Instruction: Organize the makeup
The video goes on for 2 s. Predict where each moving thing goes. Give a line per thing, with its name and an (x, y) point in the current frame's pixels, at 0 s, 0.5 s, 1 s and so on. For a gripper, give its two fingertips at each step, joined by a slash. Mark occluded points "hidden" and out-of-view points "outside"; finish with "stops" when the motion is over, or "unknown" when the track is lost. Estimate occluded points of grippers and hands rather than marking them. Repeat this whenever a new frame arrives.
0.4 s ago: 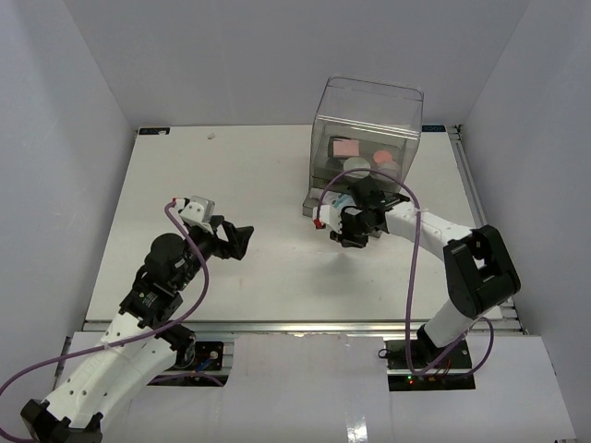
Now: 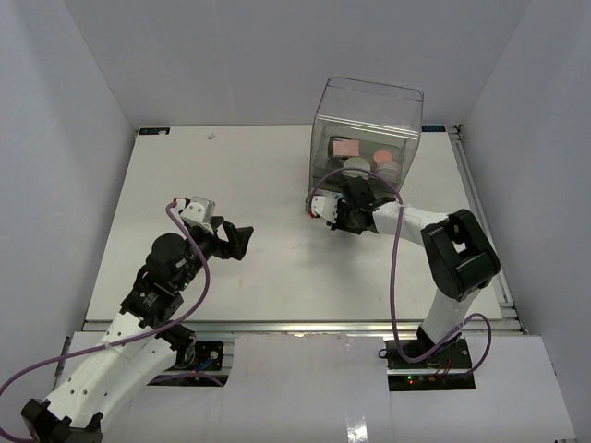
robot's right gripper: (348, 225)/(349, 221) (352, 207)/(356, 199) (341, 211)/(355, 185) (395, 218)/(426, 203) (406, 232)/(438, 225)

